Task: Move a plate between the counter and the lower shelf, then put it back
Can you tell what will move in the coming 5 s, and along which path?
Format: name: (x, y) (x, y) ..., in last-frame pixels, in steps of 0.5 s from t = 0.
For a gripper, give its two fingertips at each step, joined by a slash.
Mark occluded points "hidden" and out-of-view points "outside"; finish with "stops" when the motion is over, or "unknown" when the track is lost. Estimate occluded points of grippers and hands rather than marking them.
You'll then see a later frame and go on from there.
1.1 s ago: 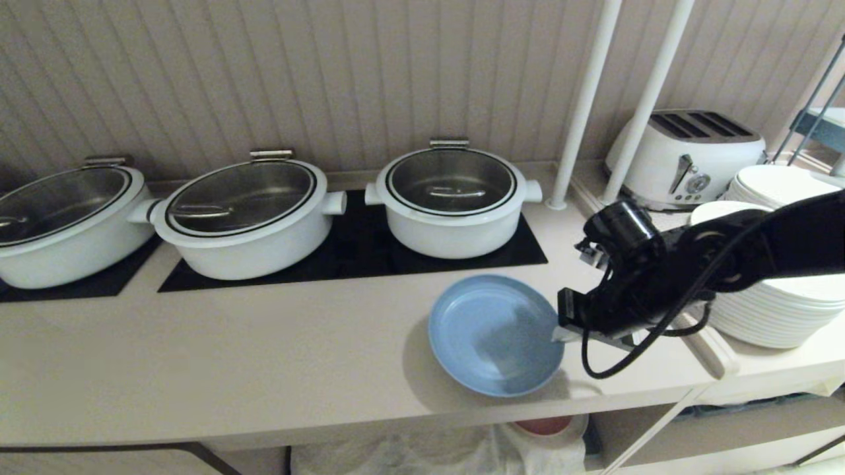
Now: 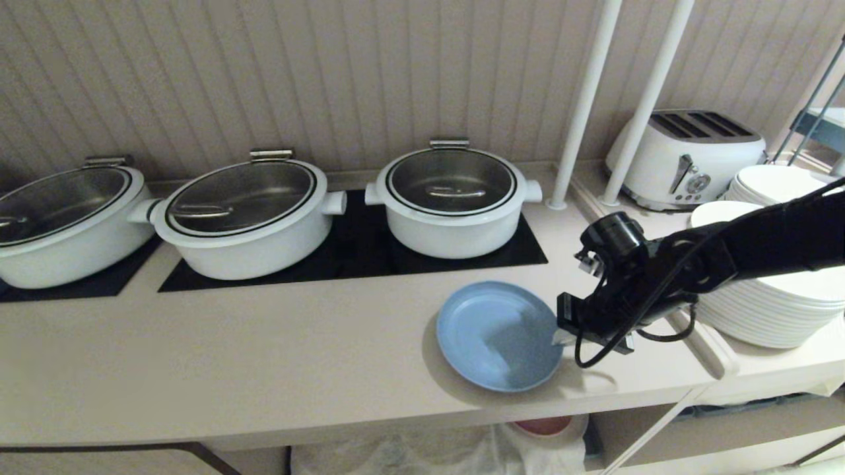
robot's right gripper: (556, 343)/(559, 344) (555, 343)/(558, 344) (555, 339)/(558, 340) (542, 334)/(571, 345) (536, 327)/(581, 345) (546, 320)/(599, 338) (597, 323)/(625, 330) (683, 334)/(685, 335) (784, 357)/(787, 357) (841, 440)/(844, 439) outside

